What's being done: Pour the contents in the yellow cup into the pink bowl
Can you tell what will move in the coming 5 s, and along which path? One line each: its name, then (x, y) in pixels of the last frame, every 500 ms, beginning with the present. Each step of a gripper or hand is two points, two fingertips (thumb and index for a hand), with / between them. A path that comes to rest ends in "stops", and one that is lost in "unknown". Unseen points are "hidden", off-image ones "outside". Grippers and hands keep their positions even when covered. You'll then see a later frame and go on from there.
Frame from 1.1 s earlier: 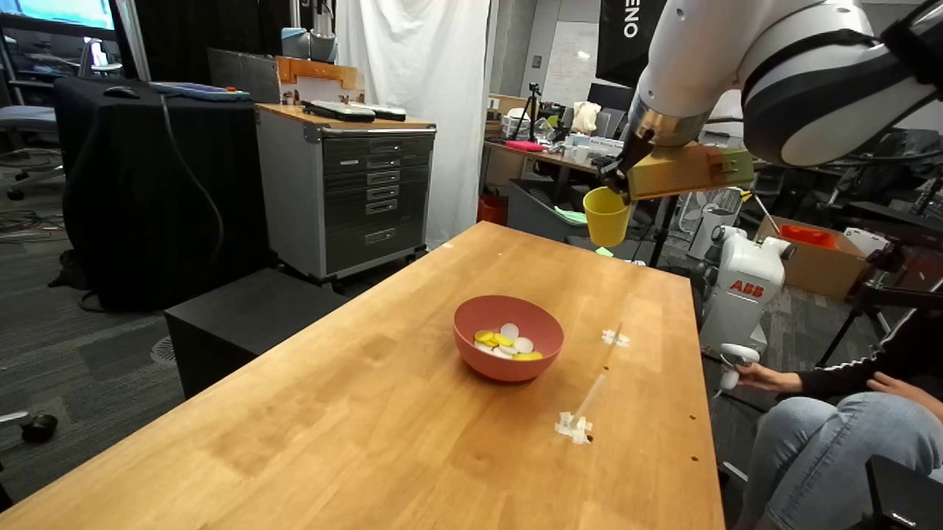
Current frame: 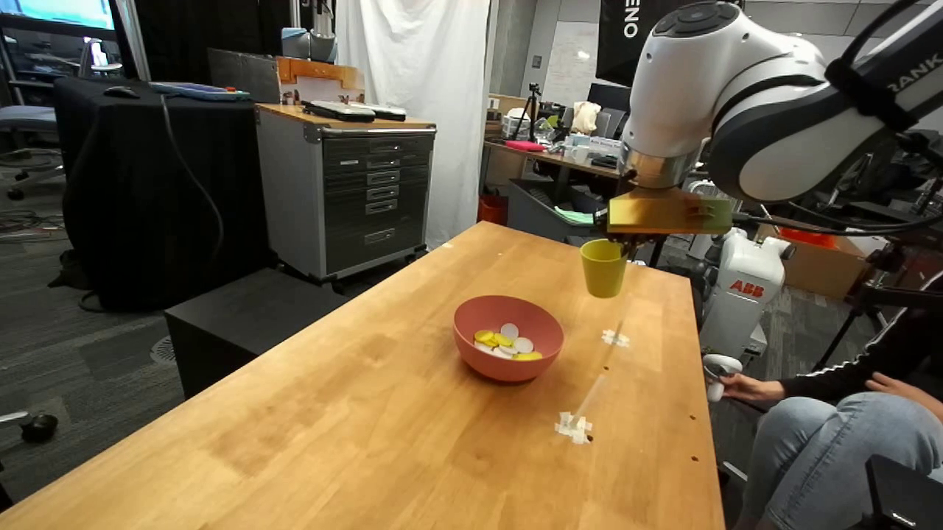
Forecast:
yellow cup: (603, 268) (599, 286) (589, 289) (584, 287) (584, 283) (585, 280) (585, 277) (585, 288) (587, 295) (593, 298) (599, 300)
human hand on the left: (721, 378)/(716, 390) (712, 386)/(710, 397) (709, 396)/(704, 405) (709, 403)/(705, 411) (710, 407)/(706, 414) (710, 409)/(706, 416) (710, 412)/(706, 420) (710, 416)/(708, 424) (711, 416)/(710, 422) (714, 409)/(712, 411) (716, 402)/(714, 399)
gripper: (614, 251)/(610, 251) (610, 271)/(607, 271) (598, 274)/(594, 274) (592, 272)/(589, 272) (590, 265)/(587, 266) (591, 264)/(588, 264) (591, 260)/(588, 261) (590, 271)/(587, 272) (592, 277)/(590, 278) (597, 276)/(589, 279) (610, 270)/(578, 280)

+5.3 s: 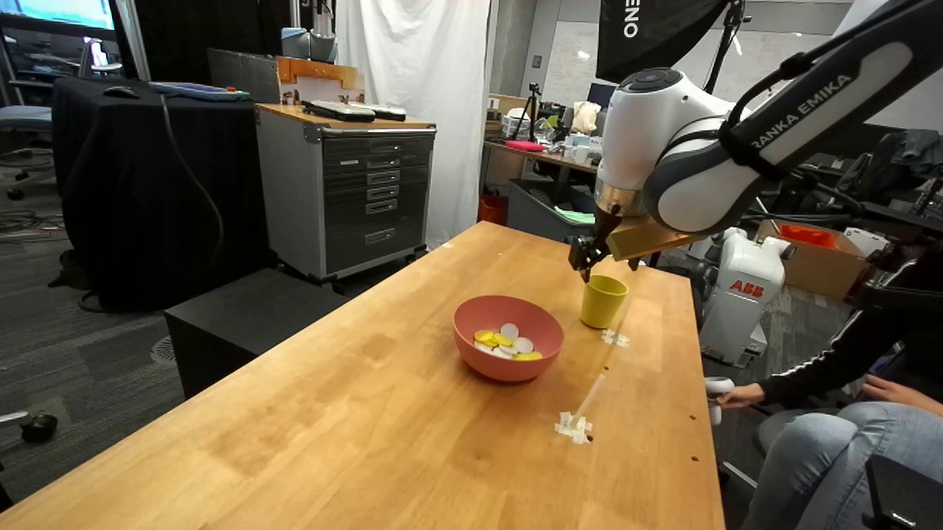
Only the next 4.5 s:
human hand on the left: (718, 399)/(715, 393) (743, 358)/(729, 361) (774, 343)/(753, 343) (816, 331)/(788, 341) (826, 322)/(802, 334) (836, 315)/(814, 326) (849, 312)/(816, 317) (860, 313)/(823, 315) (849, 320)/(831, 311) (847, 322)/(828, 312)
gripper: (617, 265)/(573, 280) (612, 259)/(570, 281) (596, 230)/(553, 261) (628, 226)/(587, 262) (685, 197)/(651, 227) (735, 169)/(711, 193) stops

